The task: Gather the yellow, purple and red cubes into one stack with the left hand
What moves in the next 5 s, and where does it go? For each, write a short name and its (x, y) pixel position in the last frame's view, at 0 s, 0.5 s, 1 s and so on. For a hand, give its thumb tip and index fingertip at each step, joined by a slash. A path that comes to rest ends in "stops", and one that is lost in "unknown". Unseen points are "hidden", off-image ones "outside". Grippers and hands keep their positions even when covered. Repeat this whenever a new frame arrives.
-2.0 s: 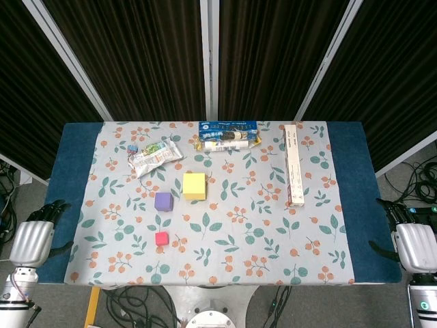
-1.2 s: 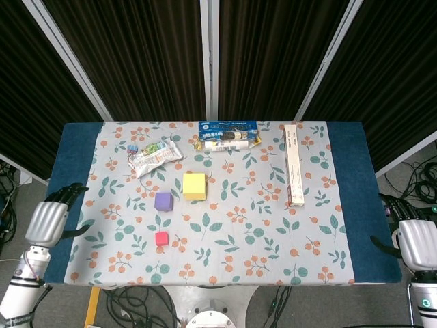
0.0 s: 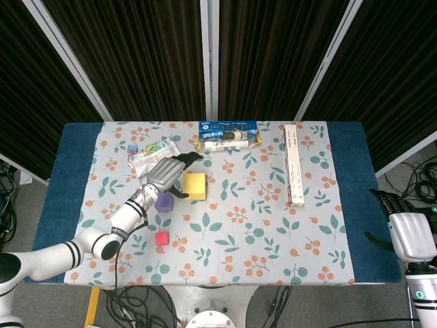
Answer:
yellow cube: (194, 187) (194, 187) (192, 186) (186, 184) (179, 184) stops
purple cube: (164, 202) (164, 202) (164, 202) (163, 202) (163, 202) (163, 202) (163, 202) (162, 202) (162, 202) (164, 205) (177, 209)
left robot hand: (188, 195)/(203, 158) (197, 201)/(209, 165) (197, 198)/(204, 169) (191, 195)/(196, 169) (184, 196)/(190, 168) (178, 198)/(191, 162) (152, 216)/(160, 187) (156, 214)/(161, 190) (159, 211)/(161, 191) (162, 215)/(164, 195) (174, 218)/(179, 199)

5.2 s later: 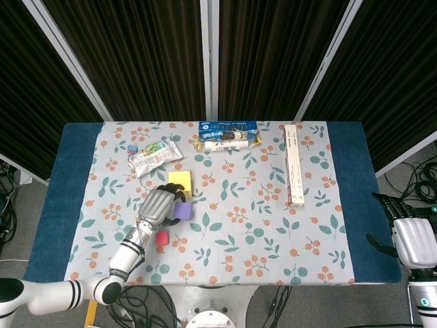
purple cube: (182, 211) (180, 210) (183, 212) (183, 212) hidden hidden hidden hidden hidden hidden (178, 201)
left robot hand: (180, 220)/(184, 201) (178, 220)/(184, 198) (170, 211)/(184, 191) (170, 212)/(193, 197) (180, 220)/(207, 211) (186, 221)/(215, 209) (187, 219)/(215, 204) (185, 215)/(211, 200) (182, 211)/(208, 197) (170, 215)/(196, 202) (156, 226)/(181, 213)

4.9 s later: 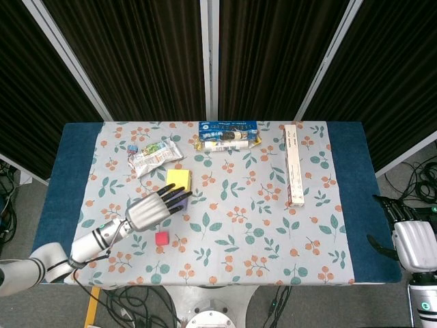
red cube: (162, 238) (162, 238) (162, 238) (162, 238) (167, 232) (178, 221) (180, 216) (180, 215) (179, 216) (179, 216) hidden
left robot hand: (158, 221)/(184, 207) (153, 241)/(177, 229) (156, 245)/(176, 234) (158, 244)/(176, 233) (164, 239)/(180, 228) (175, 227)/(192, 218) (178, 222)/(195, 213) (177, 221)/(195, 212) (174, 222)/(194, 212) (174, 222)/(196, 209) (178, 222)/(203, 208)
right robot hand: (367, 236)/(373, 195) (365, 237)/(369, 197) (364, 238)/(369, 198) (364, 238)/(370, 199) (367, 239)/(372, 199) (371, 240)/(377, 200) (374, 241)/(380, 201) (375, 242)/(381, 201) stops

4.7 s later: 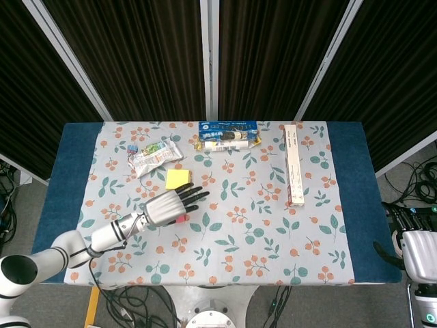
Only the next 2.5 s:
left robot hand: (175, 222)/(199, 207) (179, 223)/(205, 209) (179, 222)/(205, 209) (177, 220)/(203, 208) (175, 219)/(201, 208) (170, 214)/(188, 191)

